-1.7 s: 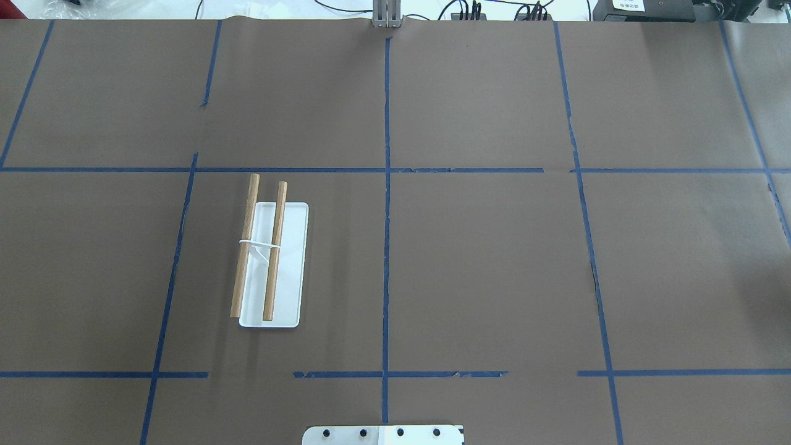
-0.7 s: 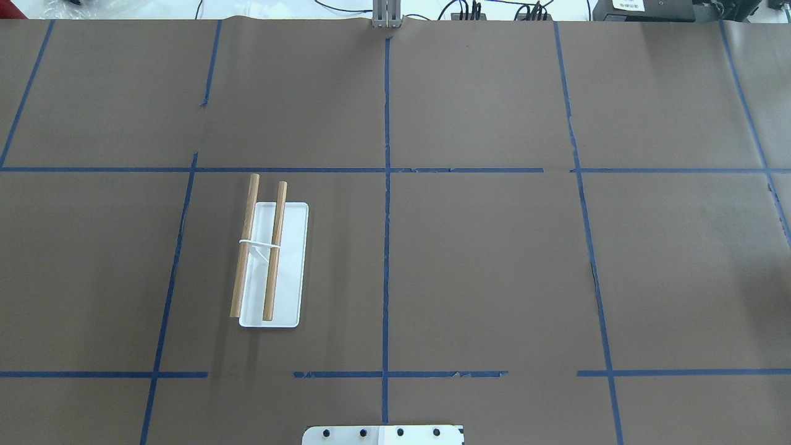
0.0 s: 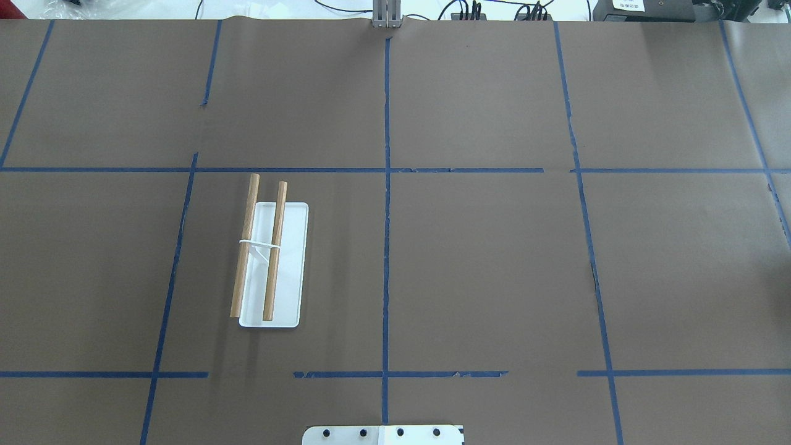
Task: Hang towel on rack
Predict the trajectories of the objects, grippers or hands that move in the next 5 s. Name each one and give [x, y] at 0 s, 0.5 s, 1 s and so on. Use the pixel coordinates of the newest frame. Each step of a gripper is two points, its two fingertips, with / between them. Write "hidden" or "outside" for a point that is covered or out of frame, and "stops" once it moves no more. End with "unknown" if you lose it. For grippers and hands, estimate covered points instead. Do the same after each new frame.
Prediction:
purple towel: hidden hidden hidden [721, 164] [611, 142] [508, 146] [452, 156] [419, 172] [399, 188] [391, 196] [390, 199]
robot's left gripper: outside outside outside outside [11, 47]/[62, 51] [158, 77]/[206, 53] [266, 130]/[307, 88] [318, 155]/[354, 110] [336, 169]/[371, 124] [346, 178]/[380, 135] [370, 180]/[385, 162]
robot's right gripper: outside outside outside [777, 125]/[778, 124] [634, 93]/[635, 92] [522, 114]/[524, 113] [463, 124]/[464, 123] [430, 135]/[431, 134] [408, 156]/[409, 155] [397, 166]/[398, 164] [395, 166]/[396, 164]

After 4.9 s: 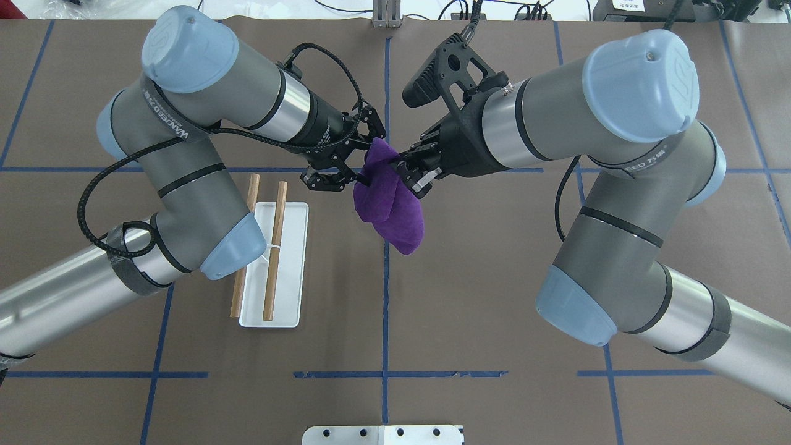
purple towel: [389, 198] [392, 203] [381, 197] [359, 200] [310, 206] [266, 209] [259, 210] [272, 210] stops
robot's left gripper: [364, 181]/[385, 156] [378, 175]/[381, 172] [374, 172]/[375, 171] [356, 165]/[357, 164] [297, 169]/[299, 167] [216, 186]/[218, 185] [178, 193]/[179, 192] [157, 193]/[181, 181] [74, 177]/[119, 174] outside outside
robot's right gripper: [395, 166]/[396, 164] [394, 166]/[396, 165] [395, 172]/[402, 163] [422, 186]/[459, 154] [491, 163]/[533, 142] [584, 128]/[621, 105] [649, 117]/[684, 90] [704, 122]/[742, 101] outside outside outside

